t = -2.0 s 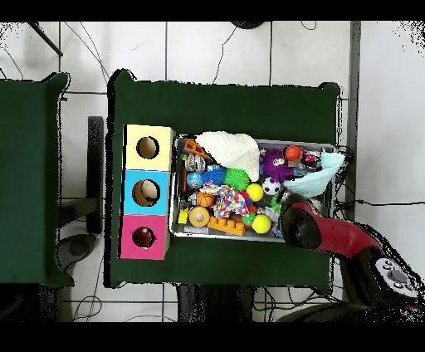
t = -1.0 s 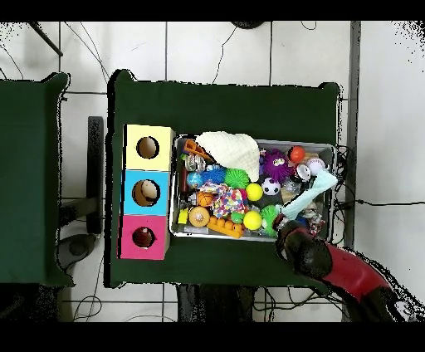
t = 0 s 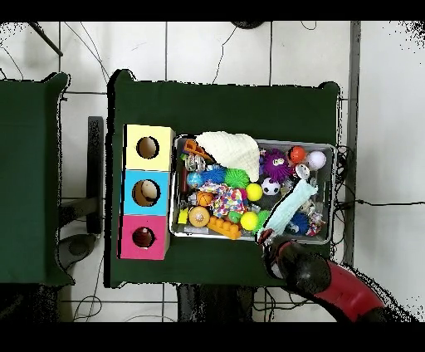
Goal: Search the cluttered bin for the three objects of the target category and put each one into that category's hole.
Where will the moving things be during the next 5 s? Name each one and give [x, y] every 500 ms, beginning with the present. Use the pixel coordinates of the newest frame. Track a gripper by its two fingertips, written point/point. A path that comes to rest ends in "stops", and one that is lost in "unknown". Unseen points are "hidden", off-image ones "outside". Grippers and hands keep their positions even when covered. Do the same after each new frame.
light blue cloth: [290, 207] [271, 203] [254, 197] [252, 196] [255, 190] [260, 184] [262, 185] [260, 186] stops
green spiky toy with eyes: [267, 222] hidden [279, 215] [279, 214] [279, 212] [280, 212] [281, 212] hidden hidden hidden [281, 212]
multicoloured dotted cloth: [225, 200] [224, 200] [222, 198] [222, 198] [223, 192] [224, 187] [224, 186] [224, 189] stops
gripper: [268, 238]/[268, 238] [246, 222]/[247, 222] [229, 204]/[229, 204] [222, 203]/[222, 203] [231, 192]/[235, 193] [234, 183]/[246, 184] [237, 185]/[249, 187] [246, 193]/[258, 196] [257, 185]/[271, 190] [237, 173]/[249, 178] [198, 195]/[211, 198]

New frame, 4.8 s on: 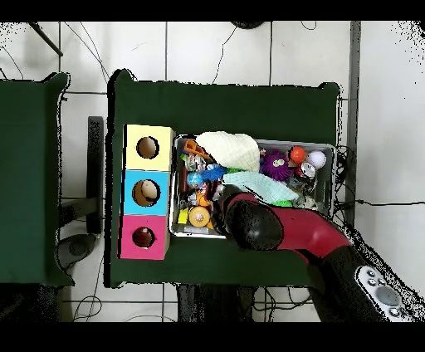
long orange block: [225, 227] [225, 227] [225, 227] [225, 227] [225, 226] [225, 226] [226, 225] [230, 224] [236, 224] [252, 218] [252, 218]
yellow ball: hidden [250, 219] [250, 219] [250, 219] [250, 219] [250, 219] [250, 219] [255, 217] [264, 213] [272, 218] [272, 218]
green spiky toy with eyes: [281, 212] [281, 213] [281, 213] [281, 213] [281, 213] [281, 213] [281, 213] [282, 212] [284, 210] [296, 201] [296, 201]
red soda can: [306, 170] [306, 170] [306, 170] [306, 170] [306, 170] [306, 170] [306, 170] [307, 170] [307, 170] [317, 173] [317, 173]
gripper: [215, 182]/[227, 186] [186, 212]/[199, 213] [206, 220]/[219, 221] [230, 220]/[242, 223] [231, 224]/[243, 227] [227, 224]/[239, 227] [217, 222]/[229, 226] [210, 227]/[222, 230] [216, 226]/[227, 229] [234, 215]/[245, 218] [234, 215]/[245, 217]

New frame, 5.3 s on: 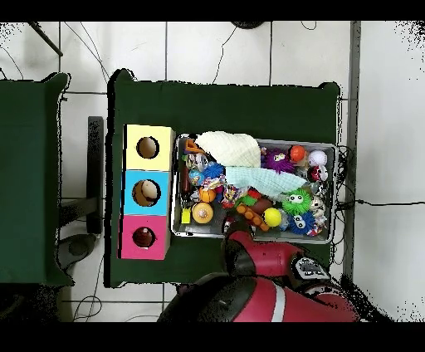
long orange block: [252, 218] [254, 218] [254, 218] [258, 219] [265, 217] [272, 214] [274, 213] [276, 213] [277, 213] [278, 211] [274, 213]
yellow ball: [272, 217] [273, 217] [274, 217] [277, 216] [283, 211] [288, 202] [290, 201] [291, 202] [292, 201] [293, 201] [289, 209]
gripper: [234, 215]/[245, 217] [234, 215]/[246, 216] [235, 215]/[246, 216] [237, 215]/[248, 216] [248, 219]/[259, 221] [255, 214]/[267, 215] [256, 214]/[268, 216] [259, 213]/[271, 215] [259, 211]/[271, 213] [260, 210]/[272, 212] [252, 212]/[263, 214]

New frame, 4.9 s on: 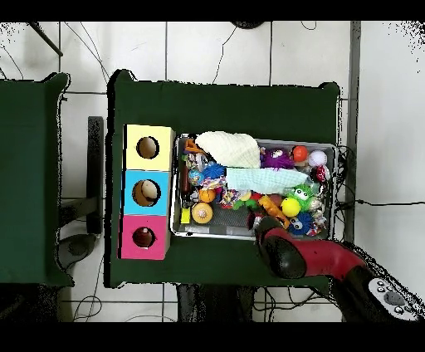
cream cloth: [232, 149] [232, 149] [232, 149] [232, 149] [232, 149] [232, 149] [232, 149] [240, 148] [252, 146] [248, 146] [246, 145]
gripper: [253, 210]/[264, 212] [240, 205]/[251, 208] [223, 199]/[236, 203] [207, 189]/[220, 193] [204, 174]/[217, 178] [213, 179]/[226, 183] [236, 166]/[248, 170] [252, 153]/[264, 156] [261, 161]/[273, 165] [262, 162]/[263, 162] [262, 163]/[262, 163]

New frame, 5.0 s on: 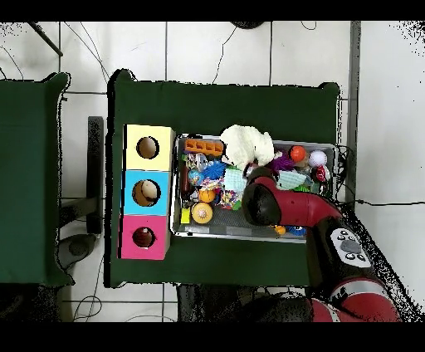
light blue cloth: [264, 181] [264, 185] [266, 197] [274, 205] stops
cream cloth: [246, 145] [250, 154] [255, 180] [268, 207] [268, 207] [267, 207] stops
gripper: [262, 163]/[262, 163] [264, 169]/[264, 169] [271, 209]/[271, 209] [287, 229]/[287, 229] [287, 230]/[287, 230] [283, 232]/[283, 232] [281, 227]/[293, 232] [282, 224]/[294, 230] [272, 210]/[284, 216] [255, 188]/[268, 193] [244, 190]/[256, 194]

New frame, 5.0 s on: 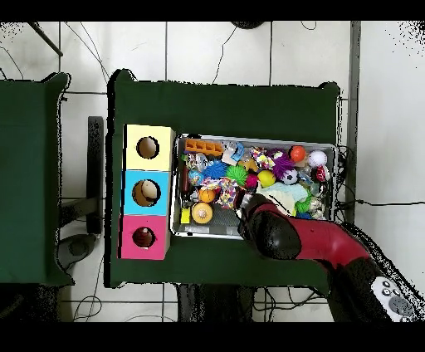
gripper: [244, 190]/[256, 194] [246, 201]/[257, 204] [248, 206]/[259, 209] [251, 207]/[263, 210] [260, 223]/[273, 227] [266, 212]/[279, 217] [279, 172]/[291, 177] [262, 182]/[275, 185] [246, 197]/[259, 199] [263, 208]/[276, 211] [266, 209]/[279, 211]

